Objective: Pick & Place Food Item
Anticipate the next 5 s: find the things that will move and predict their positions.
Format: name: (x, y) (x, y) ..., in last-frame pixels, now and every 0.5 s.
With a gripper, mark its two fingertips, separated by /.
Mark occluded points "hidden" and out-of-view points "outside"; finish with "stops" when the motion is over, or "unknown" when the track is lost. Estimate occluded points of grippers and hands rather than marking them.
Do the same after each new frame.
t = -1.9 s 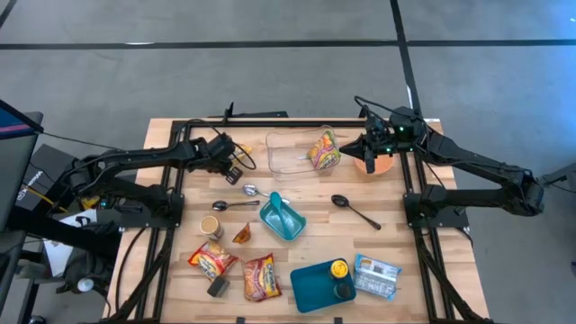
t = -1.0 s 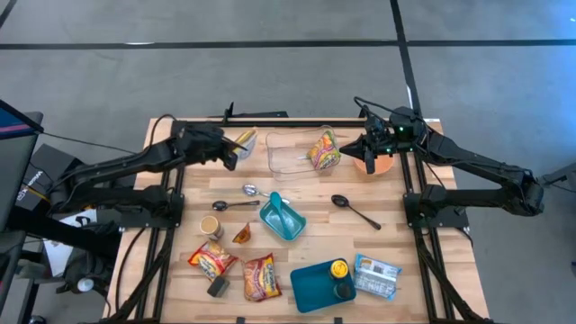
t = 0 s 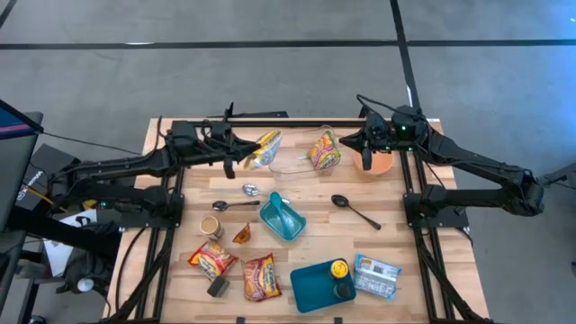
yellow snack bag: (265, 150) (282, 161) (299, 172) (305, 175) (307, 177) (306, 181) (305, 183) (303, 184) (305, 184) (308, 178) (318, 159)
robot's left gripper: (261, 146)/(261, 146) (284, 160)/(284, 160) (295, 171)/(295, 171) (299, 174)/(299, 174) (299, 177)/(299, 177) (299, 181)/(299, 181) (299, 181)/(299, 181) (299, 181)/(299, 181) (299, 181)/(299, 181) (299, 176)/(298, 179) (298, 158)/(296, 163)
robot's right gripper: (339, 140)/(339, 140) (342, 150)/(342, 150) (341, 158)/(341, 158) (335, 156)/(335, 156) (336, 163)/(331, 155) (326, 169)/(318, 157) (325, 179)/(315, 167) (322, 175)/(318, 170) (320, 173)/(320, 173) (321, 168)/(320, 168) (329, 151)/(329, 151)

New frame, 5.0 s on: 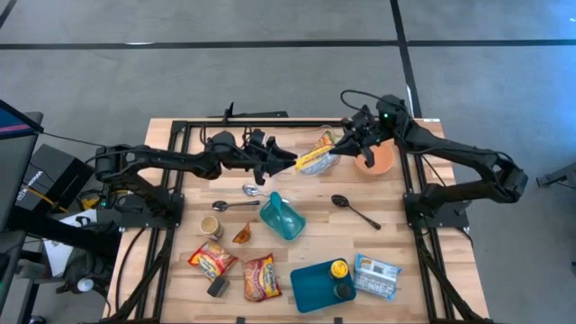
yellow snack bag: (318, 159) (316, 143) (316, 137) (316, 141) (315, 143) (312, 142) (312, 146) (314, 151) stops
robot's left gripper: (298, 158)/(296, 163) (294, 142)/(294, 146) stops
robot's right gripper: (329, 151)/(329, 151) (329, 135)/(329, 135) (325, 129)/(325, 129) (322, 134)/(322, 134) (320, 129)/(320, 129) (313, 128)/(313, 128) (318, 134)/(318, 134) (321, 144)/(321, 144) (323, 149)/(323, 149) (325, 151)/(325, 151) (325, 153)/(325, 150)

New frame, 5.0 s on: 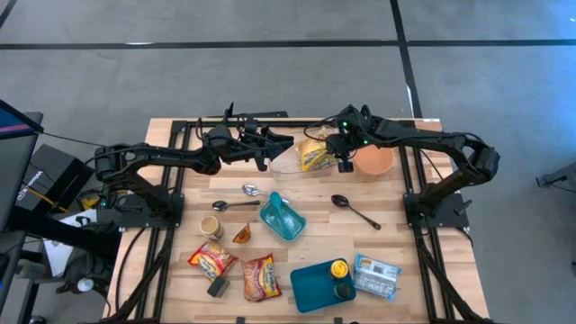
yellow snack bag: (314, 154) (308, 155) (303, 156) stops
robot's left gripper: (294, 139)/(294, 143) (294, 139)/(294, 143) (294, 139)/(294, 143) (294, 139)/(294, 143) (294, 140)/(294, 144) (293, 136)/(293, 140) (292, 135)/(291, 139) (283, 142)/(285, 147) (253, 151)/(255, 155) (242, 186)/(245, 190) (251, 190)/(254, 192)
robot's right gripper: (325, 153)/(325, 150) (326, 156)/(325, 150) (326, 138)/(327, 131) (335, 137)/(335, 133) (336, 155)/(336, 155) (332, 166)/(332, 166) (324, 157)/(324, 157) (322, 146)/(322, 146) (323, 144)/(323, 144) (325, 149)/(325, 149) (328, 153)/(328, 153)

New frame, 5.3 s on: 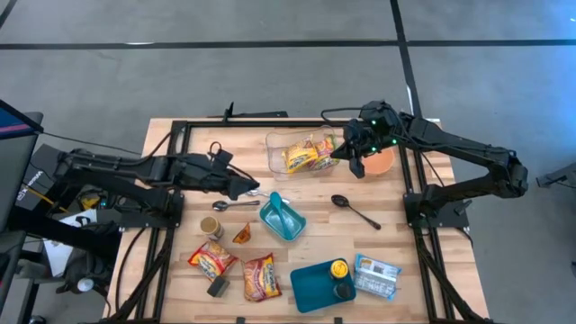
robot's left gripper: (257, 183)/(260, 185) (265, 193)/(267, 196) (245, 199)/(246, 200) (221, 203)/(221, 203) (203, 203)/(203, 203) (202, 206)/(202, 206) (203, 210)/(203, 210) (202, 211)/(202, 211) (205, 212)/(205, 213) (208, 208)/(207, 220) (205, 211)/(203, 230)
robot's right gripper: (331, 156)/(331, 156) (331, 156)/(331, 156) (330, 156)/(330, 156) (330, 155)/(330, 155) (330, 156)/(330, 156) (334, 165)/(334, 165) (345, 158)/(345, 158) stops

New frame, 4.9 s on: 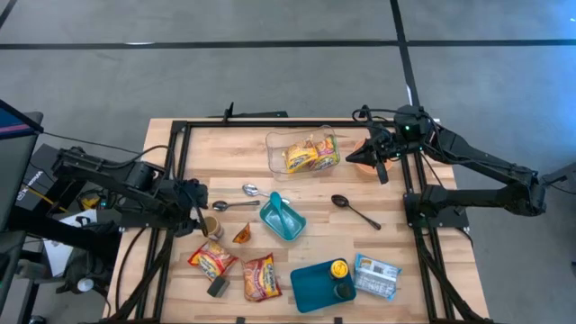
jar with tan lid: (212, 228) (212, 228) (212, 228) (215, 229) (217, 230) (227, 228) (228, 226) stops
robot's left gripper: (206, 210)/(204, 229) (194, 212)/(192, 230) (196, 214)/(195, 231) (197, 220)/(197, 235) (210, 227)/(209, 242) (222, 221)/(221, 237) (227, 216)/(223, 233) (230, 214)/(227, 231) (235, 216)/(232, 233) stops

